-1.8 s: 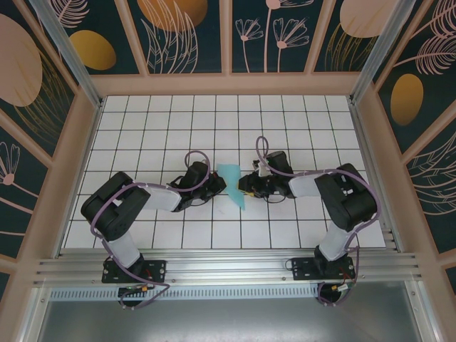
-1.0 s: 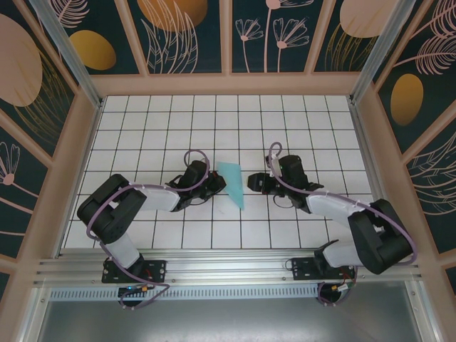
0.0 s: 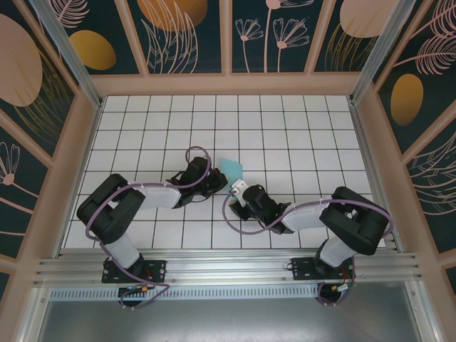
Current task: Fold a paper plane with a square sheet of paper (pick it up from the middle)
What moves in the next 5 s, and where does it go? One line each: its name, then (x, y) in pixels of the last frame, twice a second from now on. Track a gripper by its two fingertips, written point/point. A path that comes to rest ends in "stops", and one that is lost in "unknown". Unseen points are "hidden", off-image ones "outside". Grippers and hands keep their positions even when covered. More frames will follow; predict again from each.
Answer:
light blue folded paper: (230, 177) (227, 177) (224, 177) (223, 179) stops
robot's left gripper: (226, 181)/(226, 180) (225, 180)/(226, 180) (219, 178)/(226, 173) (219, 182)/(224, 179) (220, 182)/(221, 182) (220, 182)/(221, 181) (220, 182)/(221, 181) (220, 182)/(221, 181) (220, 182)/(221, 181) (212, 180)/(221, 175) (202, 178)/(212, 172)
robot's right gripper: (233, 202)/(239, 196) (236, 198)/(237, 196) (235, 195)/(235, 195) (233, 196)/(233, 195) (231, 198)/(235, 193) (230, 195)/(232, 192) (227, 196)/(232, 191) (228, 196)/(232, 193) (228, 195)/(231, 193) (228, 195)/(228, 195) (226, 195)/(227, 194)

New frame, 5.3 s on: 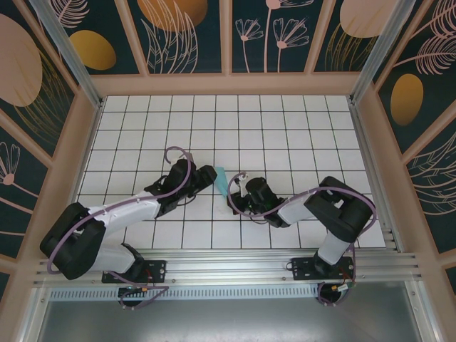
robot's left gripper: (204, 178)/(213, 172) (210, 182)/(219, 176) (219, 182)/(228, 177) (222, 184)/(230, 179) (222, 184)/(231, 178) (221, 176)/(230, 171) (225, 183)/(235, 179) stops

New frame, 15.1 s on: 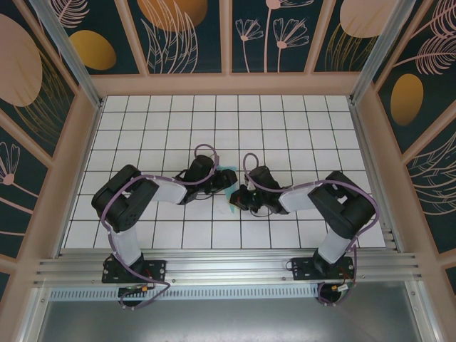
robot's left gripper: (228, 183)/(236, 179) (225, 177)/(235, 173) (222, 185)/(230, 182) (222, 185)/(230, 182) (217, 180)/(224, 177) (212, 174)/(218, 170) (197, 163)/(204, 160) (219, 173)/(223, 171) (209, 172)/(213, 170) (202, 165)/(207, 163) (204, 168)/(210, 163)

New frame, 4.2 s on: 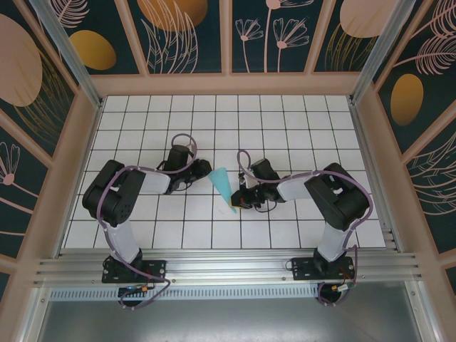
robot's left gripper: (205, 169)/(210, 167) (200, 160)/(206, 157) (206, 170)/(213, 165) (217, 178)/(224, 174) (219, 180)/(227, 176) (219, 181)/(225, 178) (219, 181)/(225, 178) (219, 180)/(225, 178) (212, 175)/(223, 170) (213, 181)/(227, 174) (214, 185)/(223, 181)
robot's right gripper: (231, 205)/(232, 205) (231, 204)/(232, 205) (234, 204)/(234, 204) (234, 199)/(234, 199) (229, 198)/(229, 198) (233, 203)/(234, 204) (238, 210)/(238, 210) (240, 214)/(241, 214) (241, 197)/(245, 198) (247, 185)/(256, 188) (247, 180)/(258, 184)

